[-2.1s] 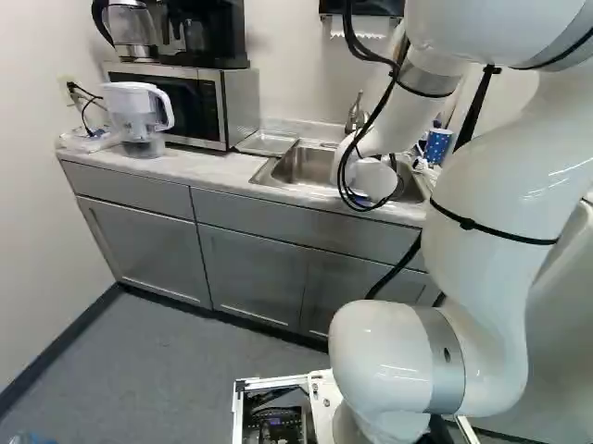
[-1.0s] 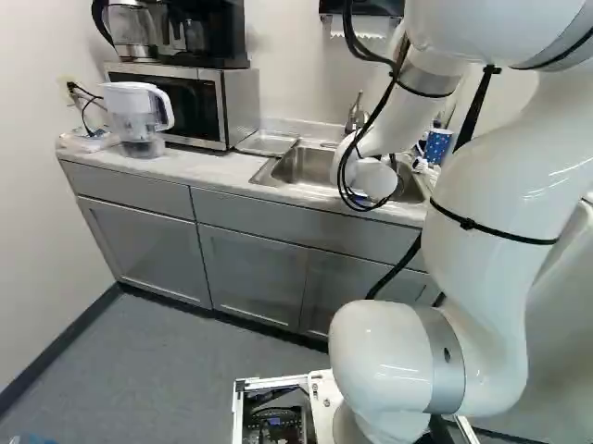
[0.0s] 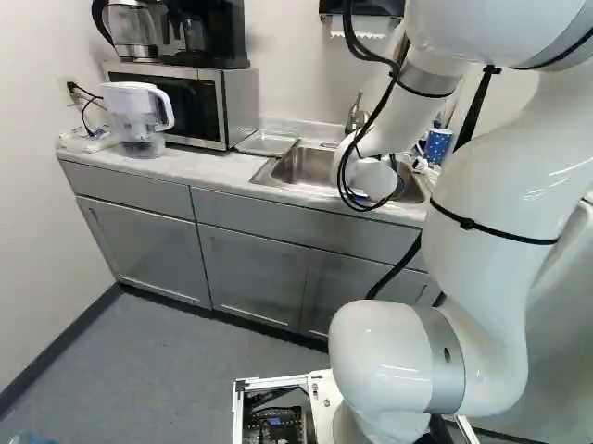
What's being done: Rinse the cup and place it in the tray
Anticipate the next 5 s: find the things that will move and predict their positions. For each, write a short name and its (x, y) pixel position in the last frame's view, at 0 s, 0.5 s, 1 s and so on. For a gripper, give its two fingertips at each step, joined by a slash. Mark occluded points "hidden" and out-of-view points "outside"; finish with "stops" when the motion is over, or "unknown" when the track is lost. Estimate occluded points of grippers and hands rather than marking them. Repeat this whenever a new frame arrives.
robot gripper: (342, 161)/(362, 164) (340, 161)/(360, 164) (329, 157)/(350, 159) (318, 152)/(339, 155) (308, 144)/(328, 147) (298, 133)/(319, 136) (291, 124)/(311, 126) (287, 118)/(307, 122) (288, 115)/(305, 124) (289, 113)/(302, 127) (291, 111)/(300, 129)

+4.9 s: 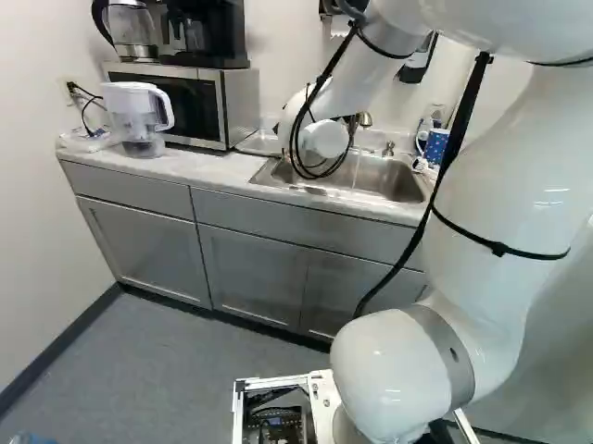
robot gripper: (291, 111)/(300, 129) (293, 110)/(298, 129) (295, 110)/(295, 130) (298, 110)/(292, 129) (301, 111)/(290, 127) (303, 112)/(288, 125) (303, 112)/(288, 125) (302, 111)/(289, 126) (300, 110)/(290, 128) (297, 110)/(293, 129) (294, 110)/(296, 129)

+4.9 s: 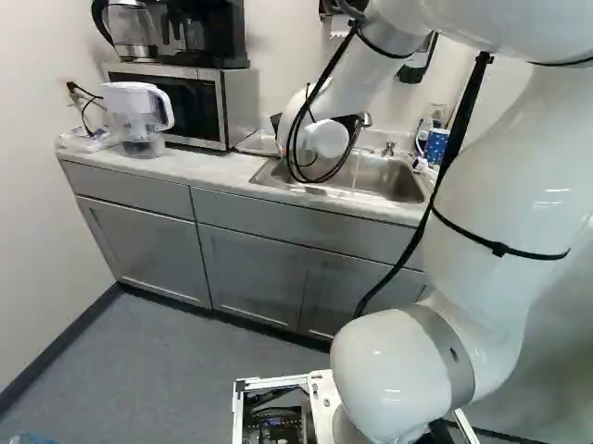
robot gripper: (295, 110)/(296, 130) (292, 111)/(298, 129) (290, 112)/(302, 128) (288, 114)/(305, 126) (287, 117)/(307, 123) (286, 118)/(306, 121) (279, 117)/(299, 120) (272, 119)/(291, 122) (266, 126)/(285, 128) (264, 130)/(283, 132) (259, 130)/(290, 133)

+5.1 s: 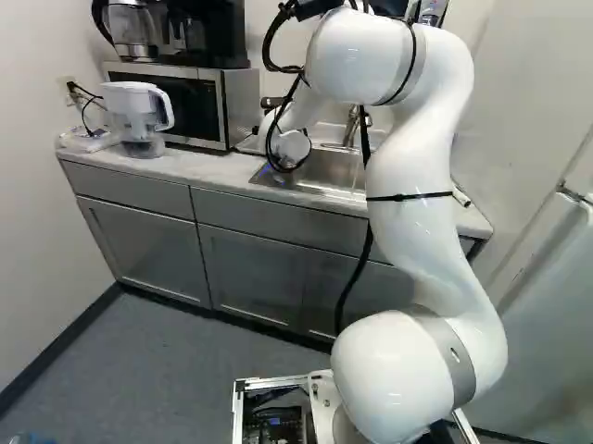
robot gripper: (258, 130)/(292, 133) (257, 125)/(293, 128) (257, 119)/(294, 122) (257, 112)/(294, 115) (263, 105)/(300, 107) (275, 98)/(312, 101) (287, 93)/(324, 95) (299, 88)/(336, 91) (311, 85)/(348, 88) (322, 83)/(359, 85) (326, 85)/(363, 88)

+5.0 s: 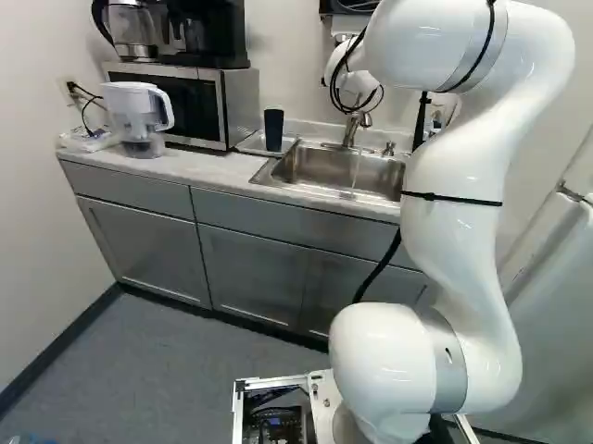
robot gripper: (326, 85)/(363, 88) (326, 92)/(363, 96) (326, 94)/(364, 97) (325, 94)/(364, 98) (325, 89)/(364, 93) (327, 87)/(367, 90) (333, 95)/(374, 100) (339, 111)/(380, 117) (337, 130)/(380, 137) (335, 142)/(378, 149) (336, 136)/(378, 142)

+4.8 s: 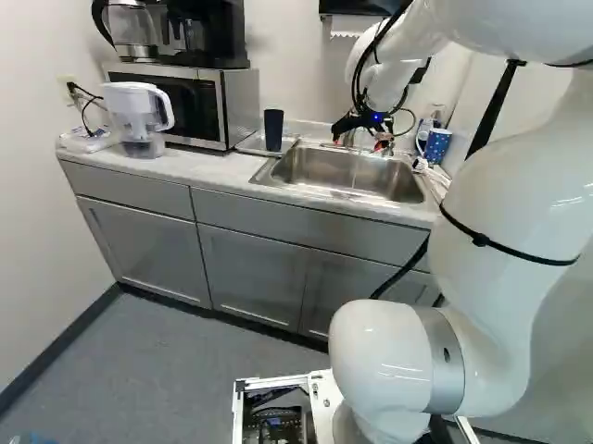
robot gripper: (335, 143)/(377, 150) (338, 124)/(380, 130) (342, 105)/(384, 110) (343, 89)/(384, 93) (336, 80)/(375, 84) (329, 79)/(368, 83) (325, 81)/(363, 85) (325, 92)/(364, 95) (326, 93)/(365, 97) (330, 95)/(370, 99) (334, 96)/(373, 100)

